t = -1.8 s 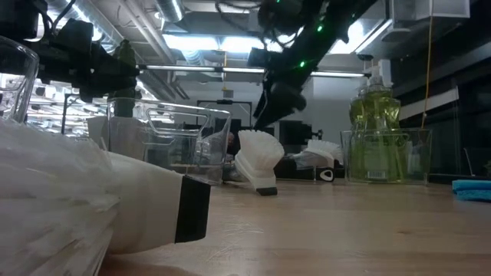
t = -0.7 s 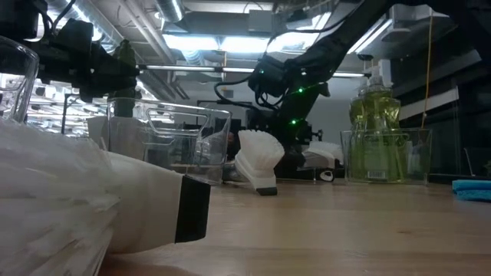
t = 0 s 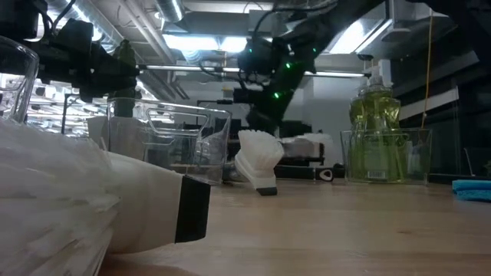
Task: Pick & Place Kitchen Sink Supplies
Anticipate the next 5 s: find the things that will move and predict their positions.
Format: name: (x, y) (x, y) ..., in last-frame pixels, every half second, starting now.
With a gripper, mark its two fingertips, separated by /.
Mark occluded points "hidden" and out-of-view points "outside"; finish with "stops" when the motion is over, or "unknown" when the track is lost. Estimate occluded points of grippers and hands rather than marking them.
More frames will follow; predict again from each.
dish brush with black handle: (292, 149) (259, 109) (226, 69) (203, 76) (183, 101) (163, 125) (163, 134) (165, 138) (159, 150) (156, 157) (156, 157)
robot's right gripper: (249, 150)/(251, 147) (211, 87)/(216, 92) (189, 53)/(193, 62) (181, 51)/(185, 62) (181, 73)/(187, 84) (175, 84)/(182, 97) (170, 77)/(182, 100) (176, 81)/(191, 107) (168, 44)/(180, 60) (189, 62)/(204, 74) (252, 123)/(264, 123)

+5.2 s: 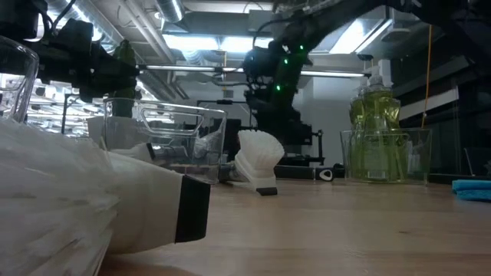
dish brush with black handle: (286, 171) (285, 171) (274, 164) (235, 126) (197, 89) (171, 68) (176, 83) (175, 99) (164, 119) (158, 130) (158, 130)
robot's right gripper: (262, 145)/(274, 144) (279, 176)/(290, 172) (267, 173)/(272, 175) (216, 125)/(220, 134) (184, 75)/(186, 86) (166, 67)/(171, 78) (172, 86)/(180, 96) (170, 86)/(184, 101) (165, 76)/(188, 105) (185, 70)/(203, 97) (230, 102)/(252, 118)

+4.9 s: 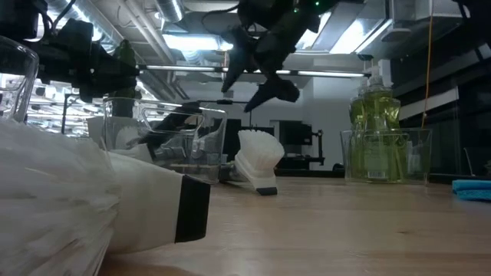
dish brush with black handle: (250, 165) (250, 165) (250, 165) (258, 172) (264, 178) (267, 178) (283, 177) (299, 177) (296, 160) (266, 119) (236, 78)
robot's right gripper: (224, 92)/(245, 111) (246, 139)/(272, 152) (243, 153)/(270, 167) (302, 187)/(327, 188) (305, 141)/(325, 147) (245, 126)/(264, 139) (230, 164)/(250, 174) (275, 190)/(293, 192) (291, 186)/(303, 187) (230, 94)/(239, 104) (206, 43)/(211, 56)

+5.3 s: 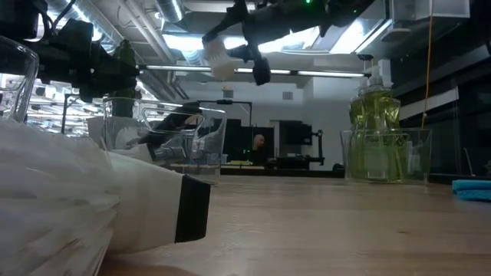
dish brush with black handle: (158, 130) (158, 131) (158, 132) (157, 133) (157, 133) (157, 133) (157, 133) (156, 134) (152, 138) (149, 141) (148, 143)
dish brush with black handle: (218, 54) (203, 82) (188, 111) (173, 140) (173, 140) (173, 140) (173, 140) (172, 140) (169, 140) (165, 140) (160, 140)
robot's right gripper: (204, 40)/(210, 53) (171, 63)/(179, 76) (174, 76)/(188, 93) (166, 64)/(182, 87) (151, 43)/(161, 60) (149, 35)/(149, 36) (192, 94)/(192, 94) (179, 107)/(180, 108) (196, 122)/(197, 122) (228, 138)/(229, 138) (205, 85)/(205, 85)

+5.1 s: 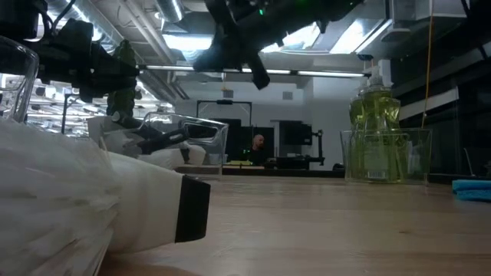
dish brush with black handle: (156, 160) (156, 160) (156, 160) (167, 161) (193, 159) (202, 160) (210, 162) (215, 163) stops
dish brush with black handle: (148, 143) (148, 143) (148, 143) (157, 144) (175, 137) (194, 142) (212, 147) (223, 150) stops
dish brush with black handle: (160, 140) (160, 140) (160, 140) (162, 140) (183, 138) (198, 141) (213, 144) (222, 146) stops
clear plastic bin: (163, 148) (163, 148) (163, 148) (169, 148) (176, 140) (194, 143) (211, 146) (221, 147) stops
robot's right gripper: (196, 68)/(196, 69) (177, 91)/(177, 91) (184, 110)/(184, 110) (209, 127)/(209, 128) (250, 148)/(250, 148) (266, 122)/(266, 122) (235, 56)/(235, 56) outside outside outside outside

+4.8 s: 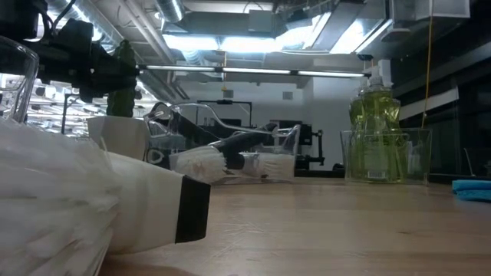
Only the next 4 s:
dish brush with black handle: hidden hidden hidden hidden hidden (234, 18) (218, 41) (220, 78) (220, 109)
blue sponge: (479, 194) (479, 194) (468, 194) (457, 194) (446, 194) (435, 194) stops
robot's right gripper: outside outside outside outside (307, 30)/(322, 35) (224, 30)/(229, 31) (213, 46)/(209, 46) (228, 98)/(222, 98) (232, 109)/(225, 108)

